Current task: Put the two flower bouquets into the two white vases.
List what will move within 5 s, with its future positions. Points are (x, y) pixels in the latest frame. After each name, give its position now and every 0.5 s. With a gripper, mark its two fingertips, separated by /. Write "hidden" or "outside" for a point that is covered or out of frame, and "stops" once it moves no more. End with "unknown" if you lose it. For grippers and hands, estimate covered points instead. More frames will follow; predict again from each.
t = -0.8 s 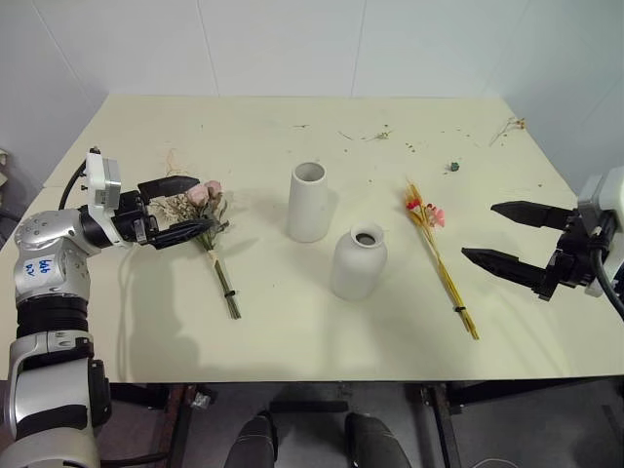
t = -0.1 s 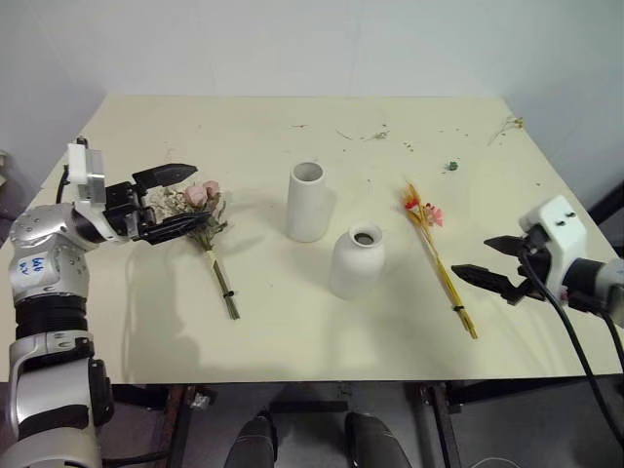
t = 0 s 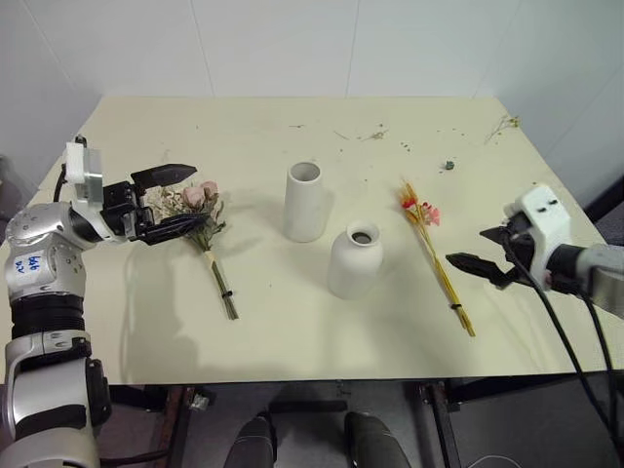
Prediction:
yellow wheat bouquet with red and pink flowers: (434, 252) (435, 252) (434, 250) (450, 133) (427, 99) (393, 94) (369, 109) (353, 140) (337, 172) stops
left gripper: (197, 169)/(210, 215) (193, 167)/(205, 215) (190, 166)/(204, 215) (195, 162)/(210, 209) (199, 162)/(213, 208) (201, 163)/(214, 209) (203, 164)/(215, 210) (202, 161)/(216, 207) (201, 159)/(216, 204) (195, 185)/(224, 215) (192, 226)/(225, 241)
right gripper: (479, 233)/(446, 256) (459, 252)/(426, 266) (448, 254)/(433, 260) (453, 158)/(448, 162) (427, 130)/(421, 134) (391, 125)/(384, 129) (365, 137)/(356, 140) (380, 166)/(361, 187) (396, 196)/(366, 233) (434, 214)/(420, 256) (447, 215)/(436, 256)

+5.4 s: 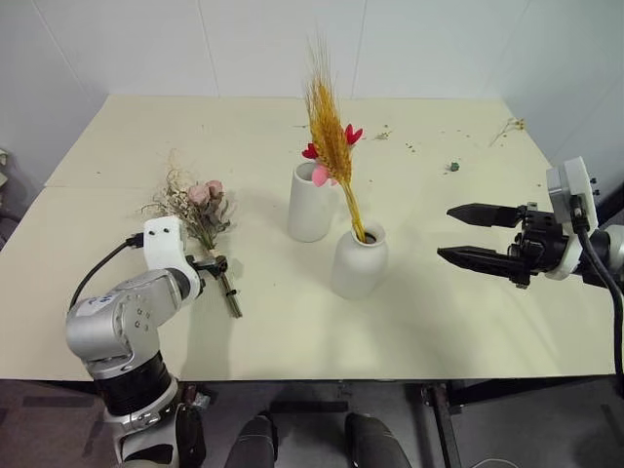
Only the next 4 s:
dried pink rose bouquet: (203, 235) (205, 235) (202, 214) (194, 112) (238, 39) (298, 39) (320, 75) (326, 103) (330, 115)
left gripper: (191, 259)/(223, 265) (204, 259)/(222, 262) (200, 239)/(210, 242) (197, 139)/(207, 140) (248, 63)/(257, 62) (303, 63)/(312, 63) (314, 105)/(323, 106) (317, 126)/(330, 140) (318, 122)/(337, 153)
right gripper: (447, 213)/(437, 251) (444, 212)/(433, 251) (443, 212)/(431, 251) (449, 208)/(433, 247) (454, 208)/(434, 247) (459, 212)/(434, 251) stops

